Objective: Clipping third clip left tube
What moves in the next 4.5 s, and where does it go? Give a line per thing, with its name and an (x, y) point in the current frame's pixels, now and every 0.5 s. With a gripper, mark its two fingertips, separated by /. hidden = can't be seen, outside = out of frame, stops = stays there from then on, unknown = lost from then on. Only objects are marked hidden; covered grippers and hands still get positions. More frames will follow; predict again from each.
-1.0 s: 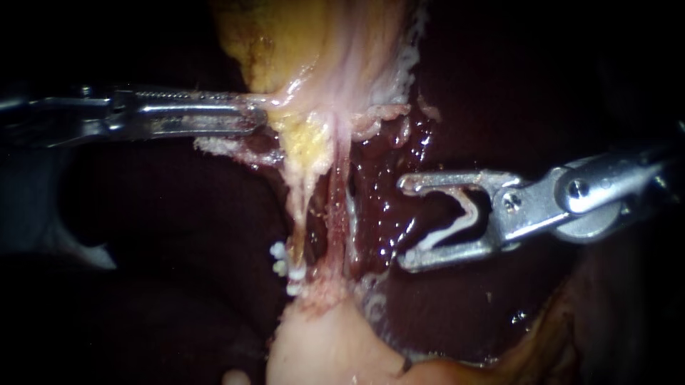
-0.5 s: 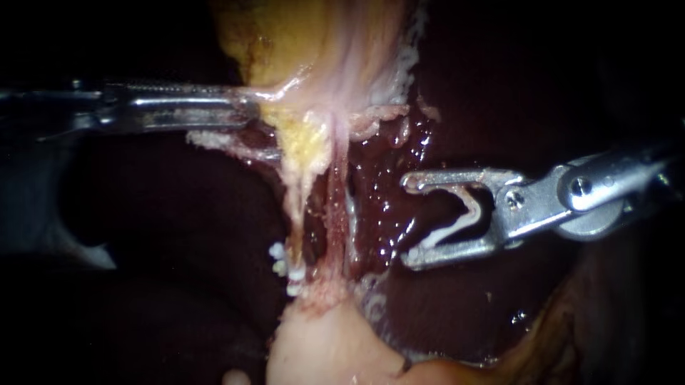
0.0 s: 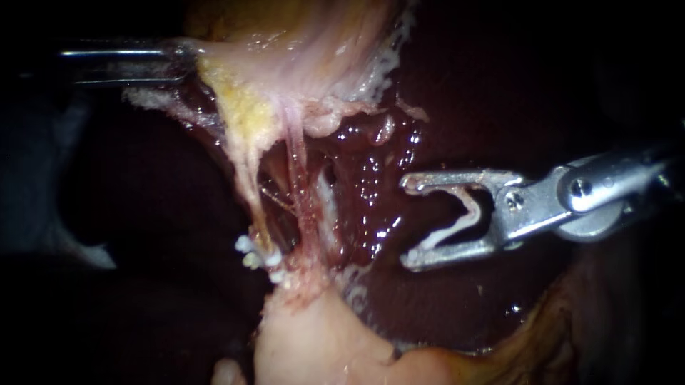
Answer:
white surgical clip: (447, 220) (393, 233) (351, 228) (315, 225) (276, 228) (239, 229) (233, 215) (227, 200) (223, 192) (221, 188)
right gripper: (405, 183)/(404, 261) (351, 198)/(346, 274) (312, 195)/(304, 265) (280, 195)/(268, 260) (241, 199)/(230, 264) (201, 202)/(196, 265) (197, 188)/(187, 248) (192, 175)/(177, 231) (186, 175)/(175, 211) (181, 181)/(177, 194)

